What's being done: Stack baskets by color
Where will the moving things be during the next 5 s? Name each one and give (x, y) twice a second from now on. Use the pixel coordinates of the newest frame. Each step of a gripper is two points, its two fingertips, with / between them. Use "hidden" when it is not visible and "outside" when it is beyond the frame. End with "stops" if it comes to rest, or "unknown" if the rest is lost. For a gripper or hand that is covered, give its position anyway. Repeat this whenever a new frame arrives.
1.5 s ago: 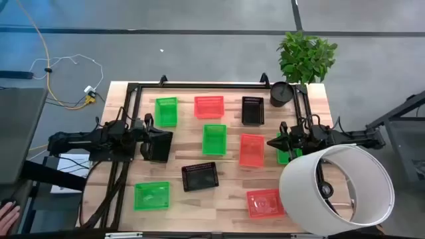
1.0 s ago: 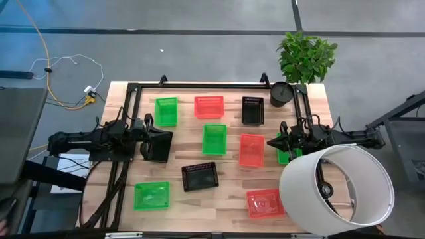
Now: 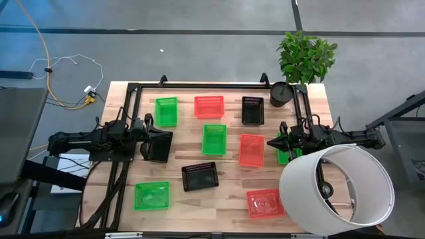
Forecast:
robot's left gripper: (168, 134)/(168, 134) (168, 134)/(168, 134) (168, 134)/(168, 134) (168, 134)/(168, 134) (168, 134)/(168, 134) (168, 134)/(168, 134) (166, 130)/(166, 130) (160, 122)/(160, 122) (161, 115)/(161, 115) stops
robot's right gripper: (267, 143)/(267, 143) (267, 143)/(267, 143) (267, 143)/(267, 143) (271, 138)/(271, 138) (293, 103)/(293, 103) (277, 100)/(277, 100) (262, 125)/(262, 125) (260, 123)/(260, 123) (265, 117)/(265, 117) (266, 116)/(266, 116) (266, 112)/(266, 112)

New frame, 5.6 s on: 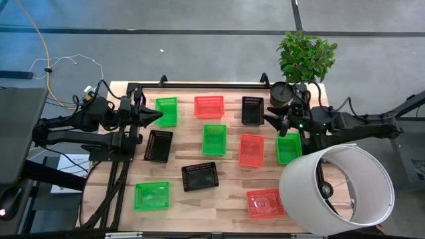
green plastic basket: (289, 148) (289, 148) (289, 148) (289, 148) (289, 148) (290, 147) (285, 139) (267, 127) (238, 127) (224, 132) (219, 139)
robot's right gripper: (263, 115)/(267, 109) (265, 133)/(275, 127) (273, 144)/(283, 142) (273, 146)/(282, 145) (276, 144)/(280, 143) (278, 143)/(278, 143) (275, 137)/(275, 137) (263, 118)/(263, 118) (227, 124)/(227, 124) (216, 128)/(216, 128) (210, 133)/(210, 133)

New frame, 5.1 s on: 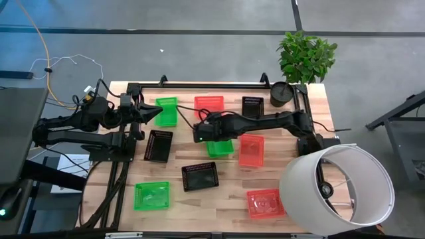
green plastic basket: (218, 141) (222, 140) (226, 140) stops
green plastic basket: (217, 141) (220, 142) (223, 142) stops
robot's right gripper: (211, 133)/(211, 133) (214, 135)/(214, 135) (216, 133)/(216, 133) (218, 136)/(218, 136) (217, 139)/(217, 139) (217, 138)/(219, 137) (221, 142)/(227, 135) (241, 145)/(247, 138) (238, 133)/(241, 127) (237, 133)/(239, 125) (237, 133)/(239, 124)

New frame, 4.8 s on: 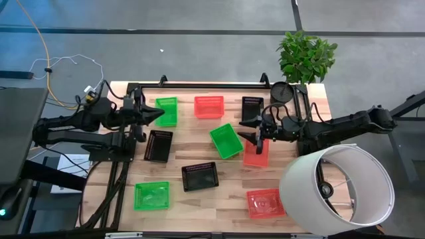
green plastic basket: (166, 112) (166, 112) (166, 112) (166, 112) (166, 112) (165, 111) (168, 109) (171, 106) (177, 103) (182, 107) (189, 114)
robot's left gripper: (165, 111)/(165, 111) (165, 110)/(165, 110) (165, 102)/(167, 109) (168, 102)/(173, 112) (165, 105)/(173, 111) (169, 112)/(177, 116) (173, 114)/(176, 116) (173, 108)/(173, 108) (177, 110)/(177, 111) (181, 121)/(181, 121) (184, 124)/(184, 124)
robot's right gripper: (237, 133)/(239, 124) (237, 133)/(239, 124) (238, 130)/(239, 122) (238, 126)/(240, 118) (238, 126)/(240, 118) (238, 127)/(240, 118) (238, 128)/(240, 119) (238, 127)/(240, 119) (239, 125)/(240, 116) (239, 125)/(240, 116) (241, 121)/(242, 113)

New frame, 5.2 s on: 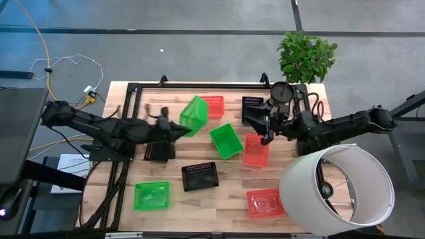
green plastic basket: (193, 116) (208, 126) (223, 135) (226, 138) stops
robot's left gripper: (192, 129)/(192, 129) (213, 139)/(213, 139) (217, 143)/(217, 143) (215, 145)/(215, 145) (218, 141)/(215, 144) (215, 128)/(211, 137) (193, 108)/(194, 121) (181, 115)/(182, 126) (182, 117)/(183, 128) (182, 116)/(183, 127) (182, 138)/(180, 150)
robot's right gripper: (246, 116)/(246, 108) (247, 115)/(248, 106) (247, 115)/(247, 106) (247, 115)/(247, 106) (246, 115)/(247, 106) (246, 115)/(247, 107) (246, 116)/(247, 107) (246, 116)/(247, 107) (240, 124)/(241, 114) stops

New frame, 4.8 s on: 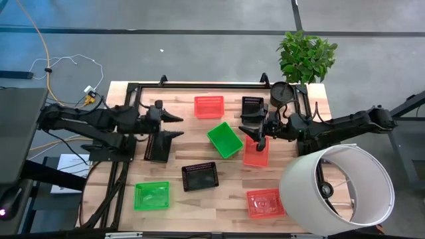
green plastic basket: (151, 196) (151, 196) (151, 196) (151, 195) (161, 180) (176, 153) (191, 127) (193, 116) (200, 116) (211, 123) (222, 130)
robot's left gripper: (183, 121)/(184, 133) (162, 169)/(160, 181) (150, 173)/(149, 185) (150, 177)/(148, 187) (154, 182)/(154, 182) (162, 144)/(162, 144) (186, 118)/(186, 118) (186, 109)/(186, 109) (192, 112)/(192, 112) (206, 115)/(206, 115) (212, 133)/(212, 133)
robot's right gripper: (239, 126)/(240, 117) (239, 127)/(240, 117) (238, 125)/(240, 116) (238, 125)/(240, 116) (240, 121)/(242, 112) (242, 120)/(244, 111) (242, 122)/(243, 113) (242, 122)/(243, 113) (242, 122)/(243, 113) (251, 113)/(252, 103) (263, 100)/(266, 92)

